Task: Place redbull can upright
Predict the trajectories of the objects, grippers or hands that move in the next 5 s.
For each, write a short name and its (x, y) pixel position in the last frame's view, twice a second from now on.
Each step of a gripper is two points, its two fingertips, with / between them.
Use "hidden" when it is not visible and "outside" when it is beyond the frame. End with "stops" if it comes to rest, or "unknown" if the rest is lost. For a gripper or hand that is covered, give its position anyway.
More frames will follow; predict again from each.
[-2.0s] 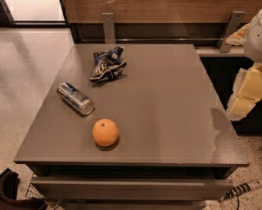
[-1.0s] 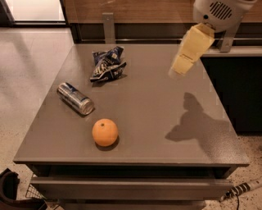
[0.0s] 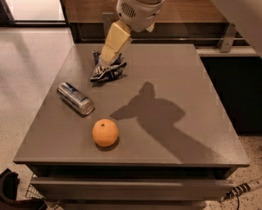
robot gripper with yellow fingers: (103, 64)/(149, 30) (96, 66)/(143, 33) (88, 68)/(137, 36) (78, 72)/(128, 44) (68, 78)/(118, 51) (62, 86)/(112, 60) (61, 93)/(109, 69) (57, 99)/(106, 73) (53, 106)/(102, 78) (57, 108)/(97, 84) (65, 105)/(90, 89)

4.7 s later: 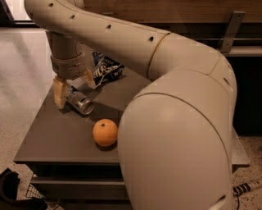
silver and blue Red Bull can: (76, 98) (78, 96) (78, 95) (78, 95) (84, 89) (91, 81) (91, 74) (86, 71) (80, 73) (76, 75) (72, 76)
robot gripper with yellow fingers: (61, 108)/(94, 87) (68, 104)/(88, 90) (69, 102)/(85, 90) (69, 102)/(85, 90) (75, 97)/(90, 84) (81, 87)/(96, 75) (81, 80)/(96, 69) (77, 77)/(90, 66) (70, 79)/(84, 66) (67, 80)/(80, 67) (63, 81)/(75, 67)

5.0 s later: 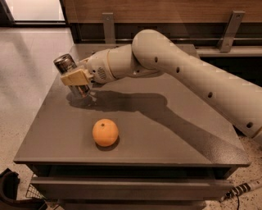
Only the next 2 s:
silver and blue Red Bull can: (72, 76) (69, 78) (70, 79) (72, 82) (74, 84)
robot gripper with yellow fingers: (63, 81)/(75, 67) (60, 82)/(73, 67) (61, 84)/(73, 69) (63, 86)/(74, 72) (65, 88)/(75, 74)

